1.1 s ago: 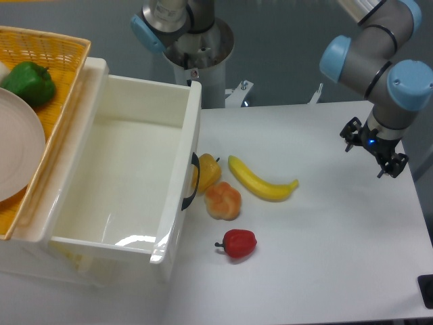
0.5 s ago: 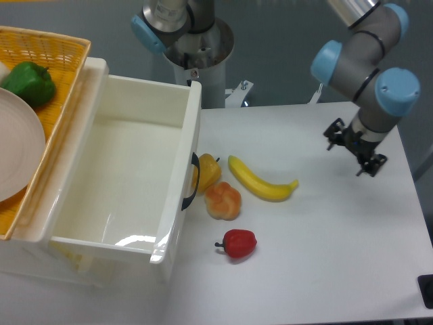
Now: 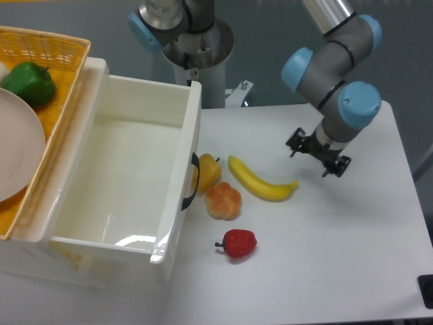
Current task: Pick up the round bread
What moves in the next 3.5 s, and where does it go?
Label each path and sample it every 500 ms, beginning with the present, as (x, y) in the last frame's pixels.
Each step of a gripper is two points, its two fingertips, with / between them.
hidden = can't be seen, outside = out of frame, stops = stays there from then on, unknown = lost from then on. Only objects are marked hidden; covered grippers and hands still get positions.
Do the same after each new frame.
round bread roll: (223, 201) (223, 201) (223, 201) (223, 201) (223, 202) (233, 207) (263, 210) (309, 204)
gripper: (324, 173)/(294, 155) (291, 186)/(260, 173) (265, 202)/(233, 188) (252, 213)/(223, 200) (244, 213)/(220, 203) (238, 213)/(238, 213) (264, 215)/(264, 215) (321, 207)/(321, 207)

